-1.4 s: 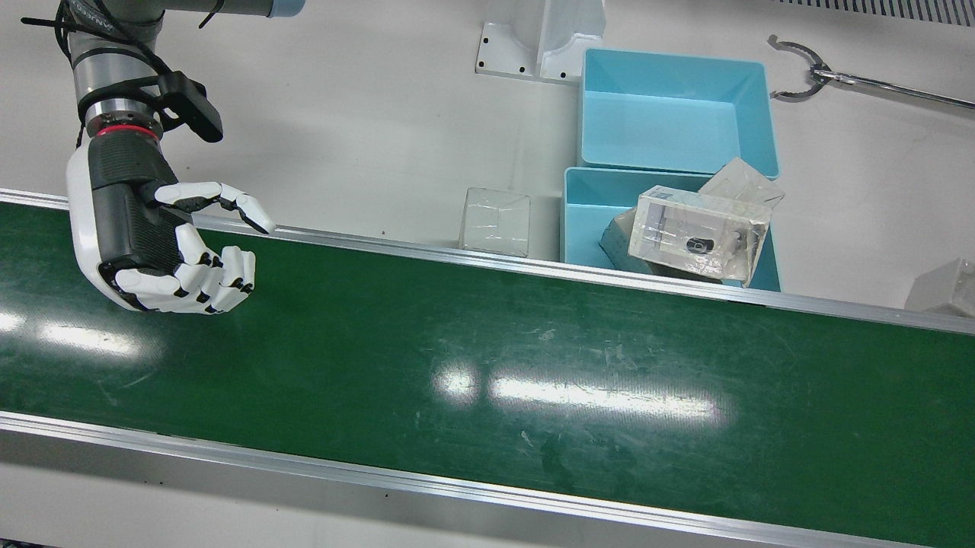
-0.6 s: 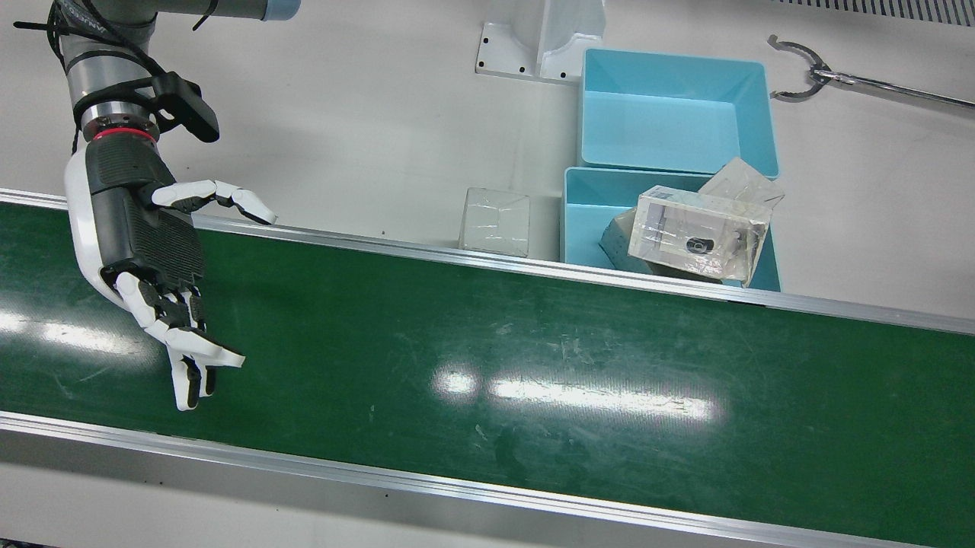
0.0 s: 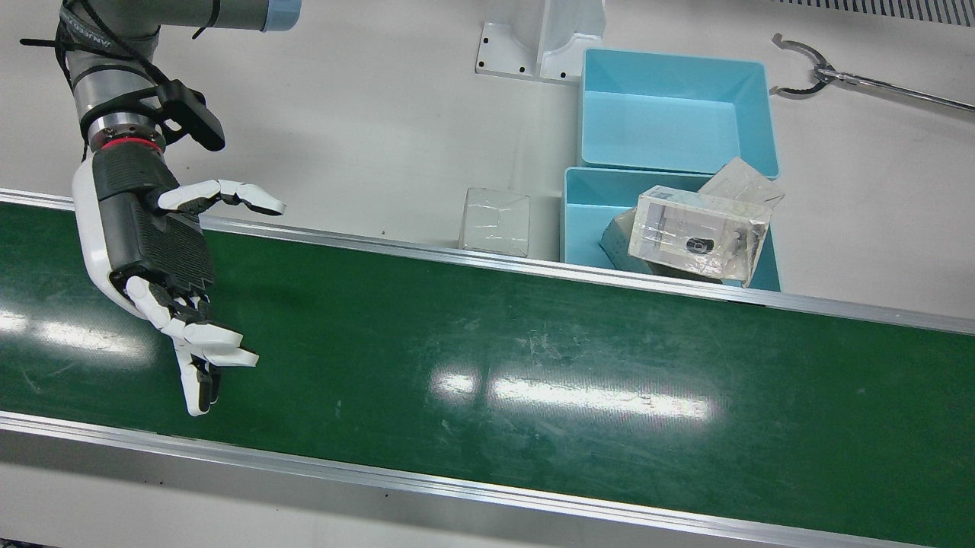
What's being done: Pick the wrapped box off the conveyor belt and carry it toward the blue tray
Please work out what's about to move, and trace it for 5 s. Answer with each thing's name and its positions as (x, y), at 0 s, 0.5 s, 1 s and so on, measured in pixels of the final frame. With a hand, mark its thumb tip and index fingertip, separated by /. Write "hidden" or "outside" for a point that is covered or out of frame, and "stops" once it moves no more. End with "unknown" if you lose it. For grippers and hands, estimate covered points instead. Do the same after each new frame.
plastic-wrapped white box: hidden hidden hidden hidden (966, 394) (957, 390) (945, 384) (933, 378) (917, 369) (901, 360) (885, 354)
wrapped white box with barcode: (698, 233) (667, 233) (637, 234) (590, 215) (515, 164) (503, 150) (509, 146) stops
wrapped white box with printed text: (495, 224) (495, 224) (495, 224) (470, 227) (404, 235) (388, 236) (388, 235) (388, 233) (388, 233) (388, 233) (356, 214)
metal reacher tool with green handle: (871, 84) (862, 139) (852, 194) (846, 219) (847, 196) (845, 181) (842, 169) (840, 157) (758, 168) (673, 180) (663, 182)
white and black robot hand: (283, 209)/(257, 359) (278, 204)/(252, 355) (273, 200)/(247, 350) (273, 189)/(251, 337) (281, 164)/(270, 309) (281, 155)/(270, 300) (278, 152)/(264, 295) (274, 148)/(258, 291) (313, 166)/(301, 302) (354, 186)/(347, 313) (358, 211)/(355, 330)

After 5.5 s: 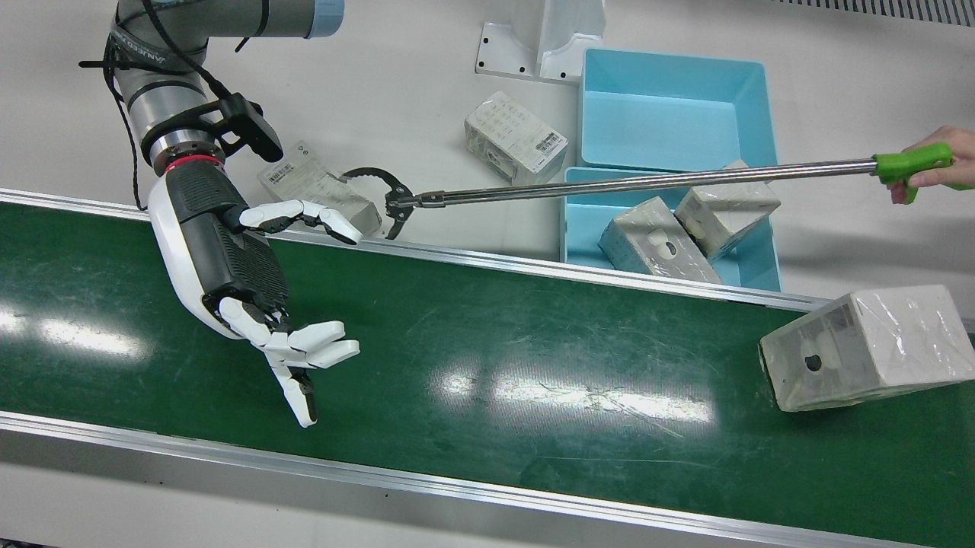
plastic-wrapped white box: (867, 349) (838, 344) (808, 339) (777, 335) (745, 330) (714, 326) (684, 322) (653, 317) (622, 313) (592, 308) (568, 302)
wrapped white box with barcode: (515, 143) (515, 143) (515, 143) (515, 143) (515, 143) (515, 143) (514, 143) (512, 143) (509, 143) (514, 133) (562, 57)
wrapped white box with printed text: (318, 192) (323, 196) (341, 192) (396, 143) (603, 101) (822, 86) (848, 102) (774, 113) (701, 123) (638, 132) (638, 132)
metal reacher tool with green handle: (658, 183) (631, 211) (643, 185) (678, 136) (798, 101) (921, 91) (925, 106) (856, 111) (787, 117) (735, 112) (783, 40)
white and black robot hand: (360, 239)/(360, 349) (425, 218)/(429, 374) (479, 183)/(496, 356) (483, 219)/(492, 367) (488, 233)/(493, 381) (501, 234)/(508, 386) (522, 241)/(534, 375) (527, 244)/(538, 379) (533, 247)/(543, 383) (542, 249)/(552, 386) (571, 248)/(593, 381)
human hand: (911, 183)/(896, 199) (838, 245)/(826, 254) (838, 209)/(853, 230) outside outside outside outside outside outside outside outside

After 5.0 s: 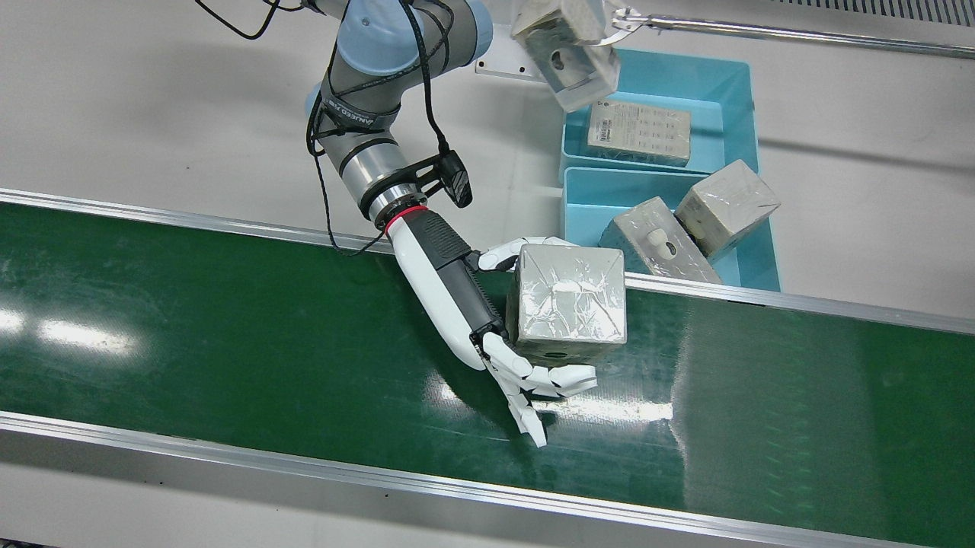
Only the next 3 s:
plastic-wrapped white box: (567, 301) (574, 288) (606, 241) (645, 185) (683, 130) (663, 150) (632, 186)
wrapped white box with barcode: (565, 52) (643, 73) (658, 80) (655, 84) stops
metal reacher tool with green handle: (786, 35) (837, 32) (846, 41) (844, 52) (843, 63) stops
white and black robot hand: (573, 248)/(596, 381) (558, 233)/(591, 320) (577, 192)/(620, 263) (605, 144)/(657, 207) (633, 96)/(695, 151) (671, 61)/(728, 146) (705, 35)/(754, 154)

